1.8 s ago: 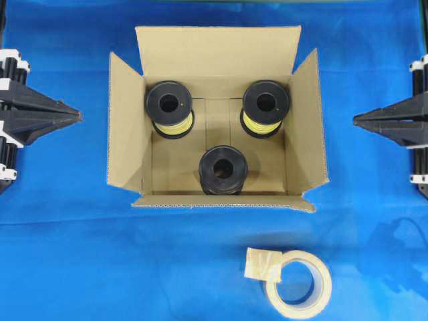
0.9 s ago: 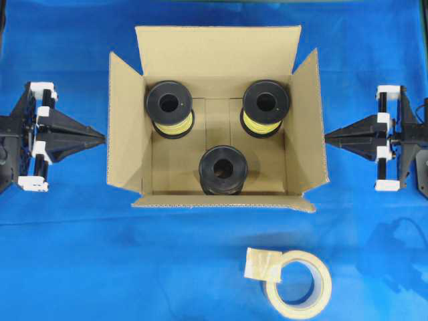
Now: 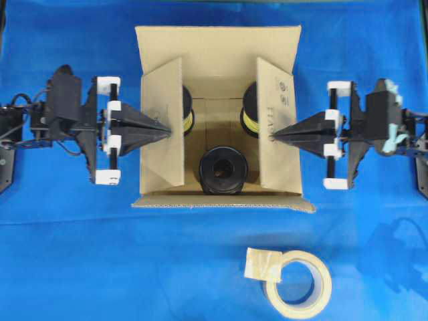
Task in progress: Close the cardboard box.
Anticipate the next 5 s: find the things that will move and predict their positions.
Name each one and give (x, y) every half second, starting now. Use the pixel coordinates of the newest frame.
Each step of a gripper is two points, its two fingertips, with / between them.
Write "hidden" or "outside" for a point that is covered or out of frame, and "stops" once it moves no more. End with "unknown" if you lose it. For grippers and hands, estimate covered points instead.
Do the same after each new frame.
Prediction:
robot's left gripper: (168, 131)/(168, 134) (179, 134)/(179, 137) (199, 133)/(199, 136) (241, 80)/(241, 83) (253, 65)/(253, 68) (252, 76)/(253, 78) (253, 80)/(254, 83) (251, 83)/(251, 86) stops
robot's right gripper: (277, 139)/(278, 133) (269, 143)/(270, 138) (266, 145)/(267, 140) (262, 146)/(263, 141) (262, 146)/(262, 141) (261, 146)/(262, 141) (276, 137)/(276, 132) (325, 206)/(323, 199) (299, 258)/(297, 251) (277, 197)/(276, 190) (266, 166)/(266, 160)

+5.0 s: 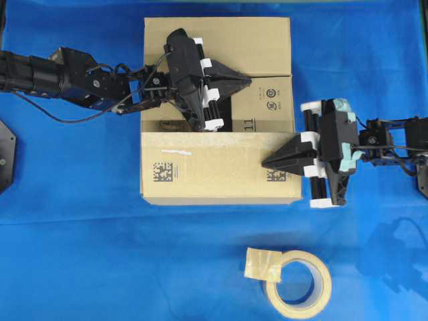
cardboard box: (219, 112) (219, 112) (219, 110) (219, 109) (219, 108) (219, 111) (220, 127) (220, 140) stops
robot's left gripper: (250, 82)/(250, 85) (250, 82)/(250, 84) (249, 75)/(250, 77) outside outside (222, 14)/(223, 16) (210, 59)/(211, 62) (189, 87)/(189, 89) (177, 105)/(178, 107) (181, 117)/(182, 119) (179, 119)/(180, 121)
robot's right gripper: (266, 166)/(266, 160) (262, 166)/(262, 160) (262, 166)/(262, 160) (262, 165)/(262, 160) (262, 165)/(262, 160) (262, 165)/(262, 160) (261, 164)/(261, 159) (263, 162)/(264, 157) (265, 161)/(265, 155) (262, 149)/(263, 144) (261, 129)/(261, 124)

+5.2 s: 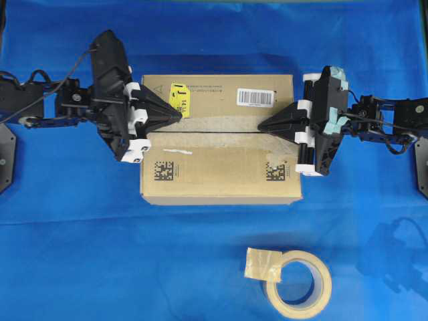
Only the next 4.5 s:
robot's left gripper: (179, 115)/(180, 117) (172, 133)/(172, 136) (178, 132)/(178, 134) stops

